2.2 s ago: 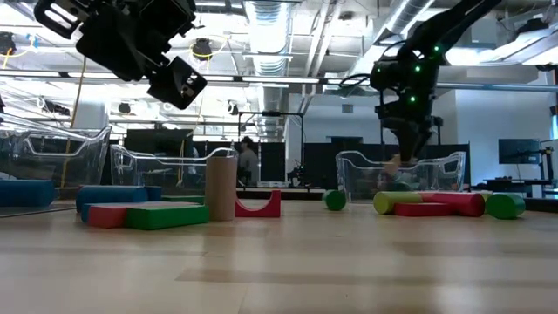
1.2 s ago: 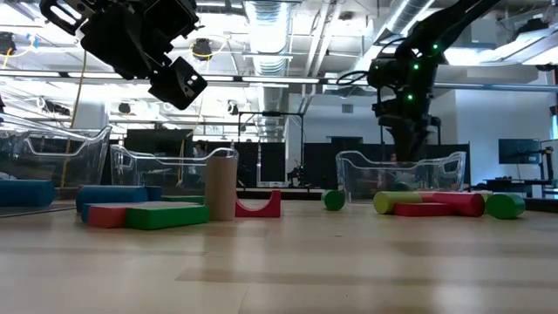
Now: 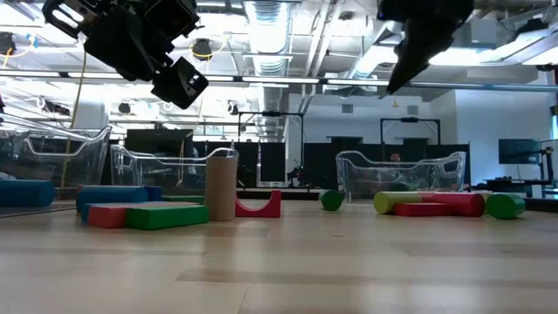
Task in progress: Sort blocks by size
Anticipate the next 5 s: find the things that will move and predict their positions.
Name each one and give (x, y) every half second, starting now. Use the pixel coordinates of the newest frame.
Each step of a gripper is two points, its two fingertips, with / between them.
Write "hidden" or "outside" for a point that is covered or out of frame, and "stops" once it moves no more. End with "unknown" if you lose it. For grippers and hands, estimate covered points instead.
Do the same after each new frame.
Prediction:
purple rectangular block: hidden hidden hidden hidden hidden hidden hidden (539, 241) (537, 241) (521, 239) (449, 181)
robot's left gripper: (182, 99)/(152, 79) (190, 93)/(161, 72) (192, 91)/(164, 71) (201, 83)/(173, 63) (210, 78)/(182, 58) (207, 111)/(173, 91) (206, 110)/(172, 88) (205, 109)/(171, 87) (202, 108)/(166, 85) (201, 107)/(165, 85) (209, 98)/(173, 76)
robot's right gripper: (392, 84)/(387, 92) (428, 86)/(408, 99) (513, 124)/(465, 136) outside outside outside (556, 207)/(495, 205) outside/(515, 211) outside/(520, 234) outside/(528, 253) (546, 225)/(495, 219)

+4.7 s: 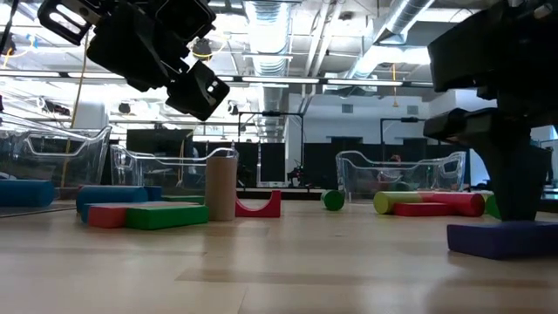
purple rectangular block: (514, 239) (405, 143) (323, 52) (294, 1) (290, 0) (285, 1) (275, 9) (242, 54) (209, 106) (176, 159) hidden
robot's left gripper: (202, 107)/(165, 84) (220, 82)/(182, 60) (257, 21)/(225, 31) outside outside outside outside (242, 46)/(239, 51) (200, 102)/(200, 104) (169, 155)/(170, 157) (177, 150)/(179, 154)
robot's right gripper: outside/(522, 245) (480, 174)/(445, 174) (351, 50)/(335, 67) outside/(297, 14) outside/(292, 18) outside/(291, 18) (310, 11)/(301, 39) (358, 57)/(348, 74) (398, 49)/(381, 65) (409, 41)/(390, 58) (400, 43)/(385, 56)

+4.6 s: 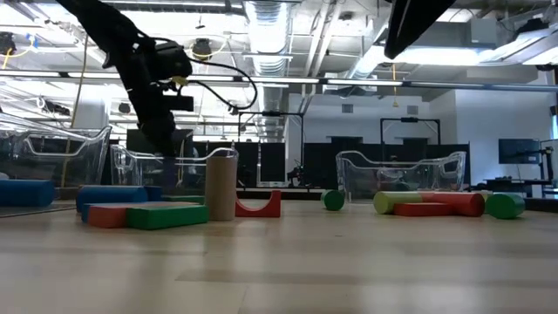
robot's left gripper: (170, 157)/(171, 159) (179, 145)/(182, 149) (190, 111)/(191, 109) (195, 79)/(187, 73) (170, 65)/(149, 54) (144, 58)/(110, 45) (160, 98)/(128, 91) (188, 105)/(158, 99) (189, 109)/(158, 103) (191, 85)/(156, 76) (195, 80)/(160, 71)
robot's right gripper: (404, 43)/(387, 58) (401, 43)/(385, 56) (401, 42)/(385, 56) (395, 52)/(382, 59) (395, 62)/(385, 61) (397, 62)/(386, 61) (396, 62)/(386, 61) (408, 56)/(395, 57) (439, 47)/(421, 50) outside/(551, 52) outside

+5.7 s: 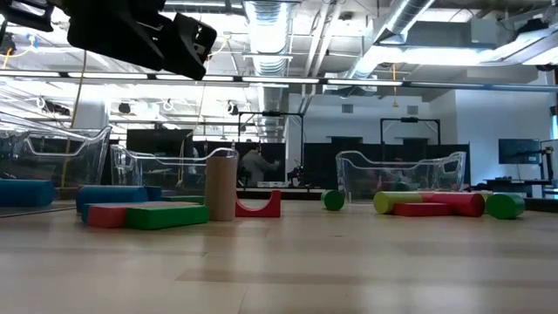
natural wood cylinder: hidden hidden hidden hidden hidden (427, 70) (377, 47) (294, 10) (268, 3) (279, 7) (282, 9)
robot's left gripper: (199, 75)/(163, 67) (202, 70)/(167, 62) (202, 70)/(167, 62) (201, 73)/(166, 65) (219, 46)/(187, 39) (246, 11)/outside (257, 3)/outside (262, 16)/outside (270, 31)/(253, 6) (294, 27)/(278, 3) (290, 37)/(277, 16)
robot's right gripper: outside outside outside outside outside (503, 57)/(494, 69) (371, 3)/(367, 15) outside outside outside/(296, 1) outside/(297, 3)

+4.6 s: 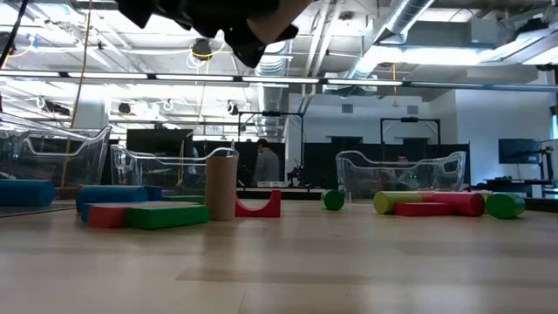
natural wood cylinder: (282, 8) (282, 9) (274, 12) (219, 19) (125, 46) (51, 105) (18, 151) (11, 174) (7, 188) (2, 191) (3, 192)
blue cylinder: (24, 193) (24, 193) (24, 193) (24, 193) (24, 193) (24, 193) (24, 193) (28, 193) (33, 193) (41, 193) (45, 193)
robot's left gripper: (291, 32)/(275, 8) (290, 36)/(278, 19) (284, 43)/(273, 28) (227, 42)/(213, 28) (122, 71)/(107, 60) (36, 121)/(20, 116) outside outside outside (17, 161)/outside (38, 132)/(5, 120)
robot's right gripper: outside/(297, 2) outside/(297, 3) outside/(299, 7) (320, 17)/(318, 29) (340, 38)/(336, 47) (343, 38)/(338, 46) (348, 36)/(341, 45) stops

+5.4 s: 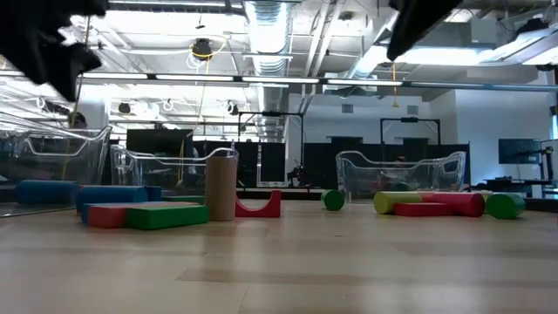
red rectangular block: (424, 209) (424, 209) (424, 209) (424, 209) (423, 209) (424, 208) (431, 203) (433, 211) (431, 204) (406, 167) (375, 99)
robot's left gripper: (73, 99)/(44, 83) (133, 51)/(108, 38) (144, 56)/(117, 45) (157, 52)/(129, 43) (169, 54)/(145, 44) (170, 56)/(146, 45) (171, 54)/(147, 43) (173, 51)/(149, 39) (176, 53)/(154, 43) (197, 29)/(175, 23) (247, 27)/(232, 38)
robot's right gripper: (408, 39)/(390, 58) (488, 102)/(459, 104) (450, 163)/(438, 152) (459, 190)/(447, 184) (437, 203)/(427, 196) (430, 205)/(419, 201) (449, 216)/(435, 213) (446, 214)/(437, 213) (451, 214)/(442, 212) (421, 173)/(412, 176) (385, 96)/(377, 109)

